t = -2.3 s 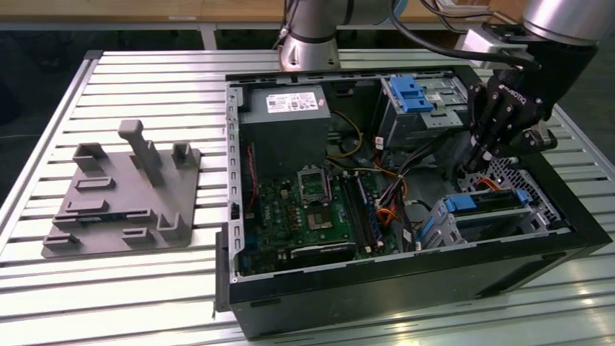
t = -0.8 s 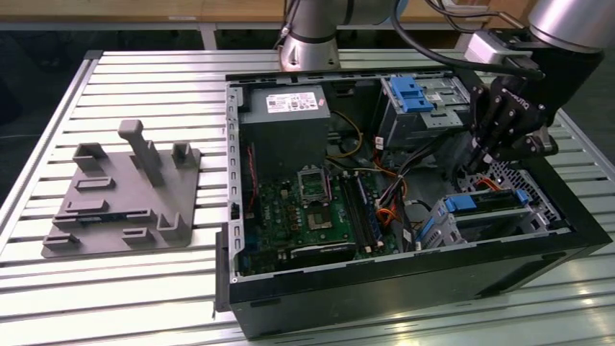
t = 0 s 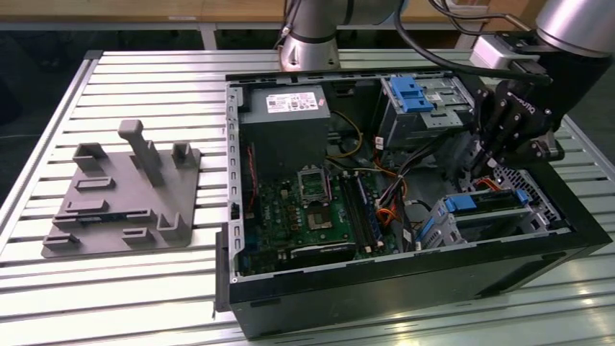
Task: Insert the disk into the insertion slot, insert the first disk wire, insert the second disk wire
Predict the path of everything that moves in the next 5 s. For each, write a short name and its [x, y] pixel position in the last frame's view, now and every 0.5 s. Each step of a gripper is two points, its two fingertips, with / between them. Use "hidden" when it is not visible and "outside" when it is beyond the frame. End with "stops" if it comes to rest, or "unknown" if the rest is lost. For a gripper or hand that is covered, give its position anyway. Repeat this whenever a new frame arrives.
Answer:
black disk cable: [460, 178] [463, 179] [465, 181] [467, 183] [469, 185] [470, 186] [471, 188] stops
gripper: [477, 171]/[479, 174] [480, 172]/[483, 175] [484, 173]/[486, 176] [486, 176]/[488, 179] [488, 180]/[490, 183] [490, 183]/[493, 187] stops

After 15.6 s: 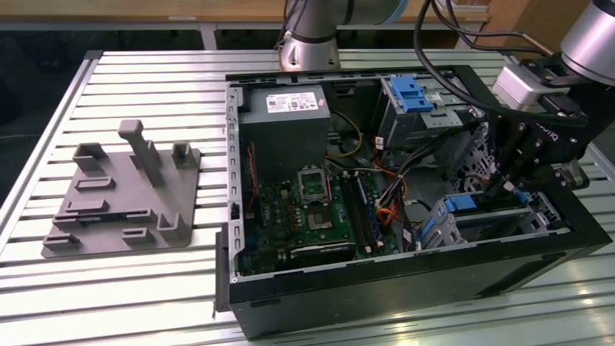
gripper: [492, 192]/[494, 195] [491, 192]/[494, 195] [491, 192]/[494, 196] [492, 193]/[494, 197] [492, 194]/[494, 197] [491, 186]/[502, 198] [498, 171]/[515, 190] [508, 160]/[526, 179] [511, 155]/[529, 174] [516, 162]/[522, 168] [519, 165]/[520, 165]

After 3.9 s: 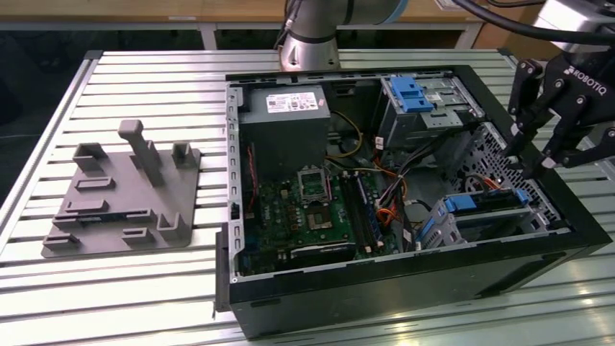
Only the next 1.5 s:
gripper: [511, 155]/[529, 175] [515, 160]/[524, 169] [519, 165]/[520, 165] [519, 165]/[520, 165]

